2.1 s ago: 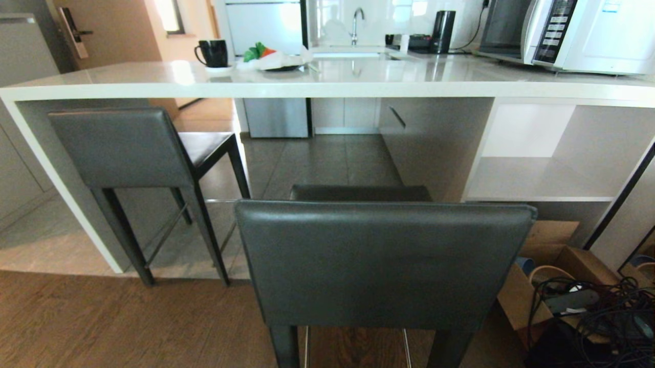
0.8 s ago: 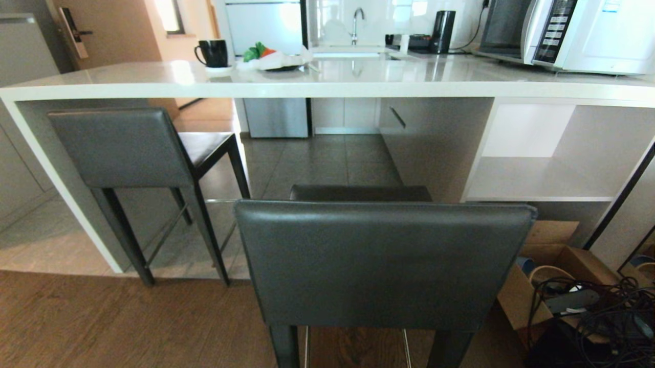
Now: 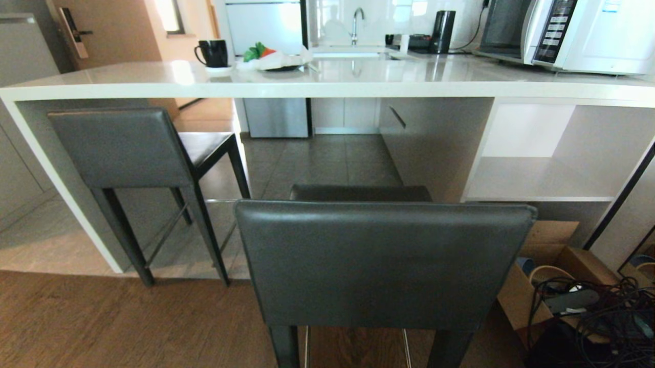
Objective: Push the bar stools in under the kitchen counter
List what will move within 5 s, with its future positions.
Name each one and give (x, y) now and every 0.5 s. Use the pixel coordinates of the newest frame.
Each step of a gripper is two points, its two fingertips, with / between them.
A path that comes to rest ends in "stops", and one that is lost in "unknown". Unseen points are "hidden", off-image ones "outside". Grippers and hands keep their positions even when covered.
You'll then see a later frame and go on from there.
dark grey leather bar stool: (152, 184) (154, 181) (155, 179) (158, 181) (177, 181) (201, 180) (224, 180) (250, 179) (276, 179) (305, 179) (320, 183)

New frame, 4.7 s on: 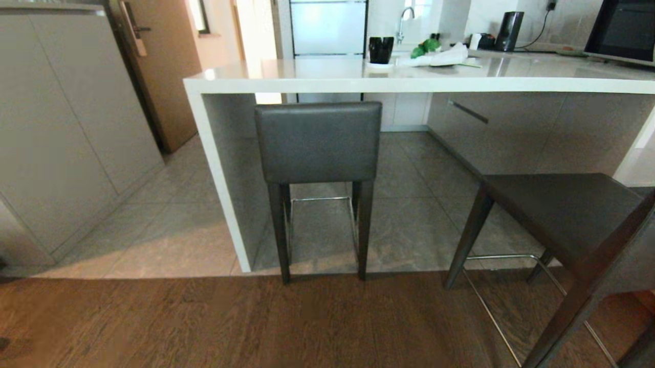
dark grey leather bar stool: (319, 179) (321, 186) (322, 193) (323, 209) (323, 231) (324, 243) (325, 255) (324, 266) (309, 265) (293, 264) (287, 278)

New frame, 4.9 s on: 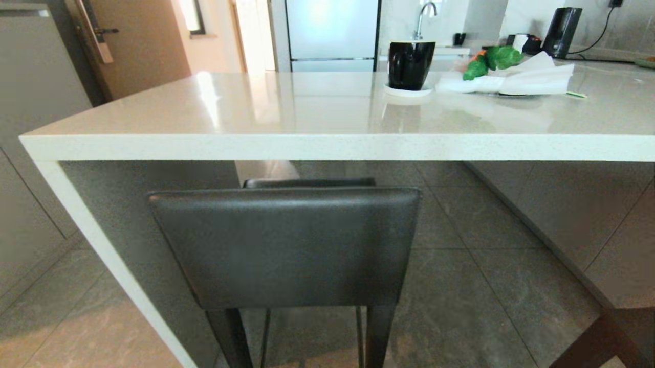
dark grey leather bar stool: (288, 276) (283, 292) stops
robot's left gripper: outside outside outside outside outside outside outside outside (65, 354)/outside (70, 323)/outside (30, 279)/(73, 306)
robot's right gripper: outside outside outside outside outside outside outside outside outside (651, 347)/(651, 345) outside

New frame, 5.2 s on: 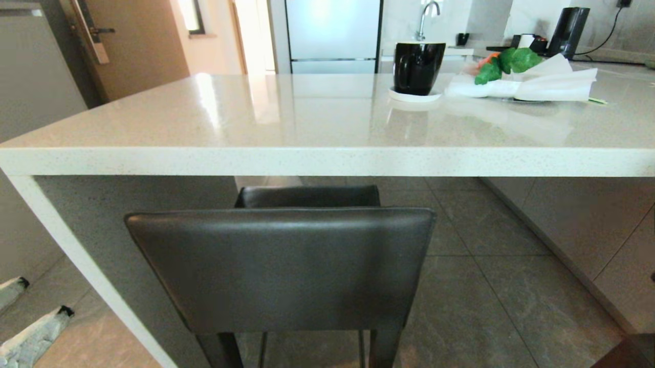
robot's left gripper: (27, 266)/(69, 298) (59, 281)/(115, 293) (70, 270)/(113, 287) (100, 273)/(123, 307) (109, 244)/(127, 274) (119, 244)/(139, 275) (130, 249)/(148, 279) (147, 244)/(161, 279) (164, 244)/(175, 281) (172, 238)/(182, 275) (178, 237)/(192, 272)
robot's right gripper: outside (628, 298)/(629, 298) (604, 285)/(605, 285) (581, 282)/(583, 282) (584, 263)/(586, 263) (645, 270)/(647, 271) (577, 262)/(578, 262) (507, 261)/(508, 260) (477, 273)/(477, 271) (444, 273)/(444, 271) (415, 268)/(415, 266)

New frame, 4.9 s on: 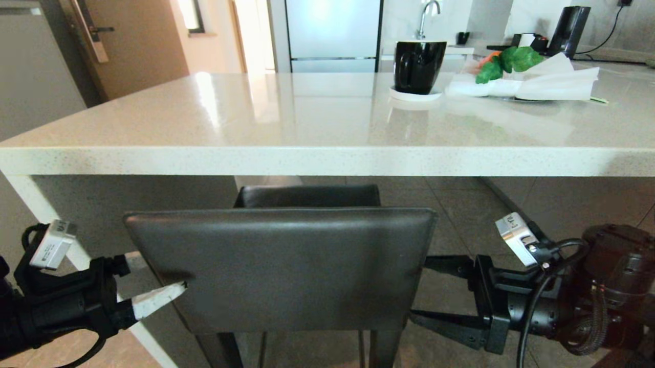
robot's left gripper: (177, 238)/(190, 273) (178, 234)/(196, 266) (185, 237)/(201, 272) (190, 240)/(206, 278) (194, 243)/(209, 283) (195, 245)/(210, 286) (193, 246)/(209, 290) (190, 249)/(206, 295) (189, 245)/(205, 293) (193, 245)/(208, 295) (194, 243)/(212, 289)
robot's right gripper: (417, 272)/(417, 270) (403, 263)/(403, 261) (397, 260)/(397, 258) (393, 261)/(394, 259) (392, 259)/(393, 258) (393, 262)/(393, 261) (396, 267)/(397, 265) (400, 272)/(401, 271) (399, 273)/(400, 272) (399, 275)/(399, 274) (399, 267)/(399, 266)

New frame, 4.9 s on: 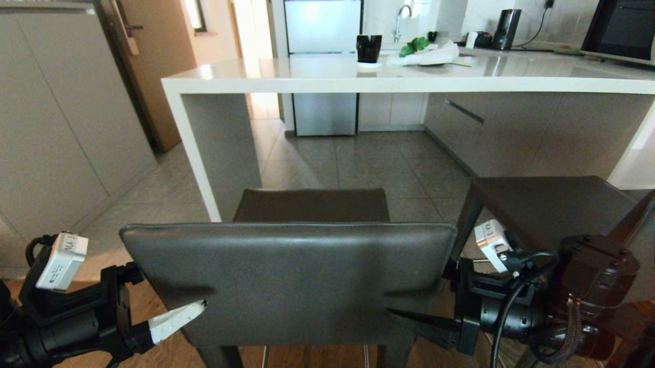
dark grey leather bar stool: (293, 302) (294, 299) (295, 291) (296, 284) stops
robot's left gripper: (193, 244)/(211, 291) (196, 235)/(220, 271) (199, 224)/(227, 253) (192, 227)/(222, 260) (164, 230)/(193, 271) (98, 229)/(109, 301) outside outside outside outside outside
robot's right gripper: (399, 271)/(400, 270) (397, 245)/(398, 244) (401, 230)/(402, 229) (411, 233)/(412, 232) (438, 261)/(439, 259) (513, 272)/(513, 270) (628, 267)/(628, 265) outside outside outside outside

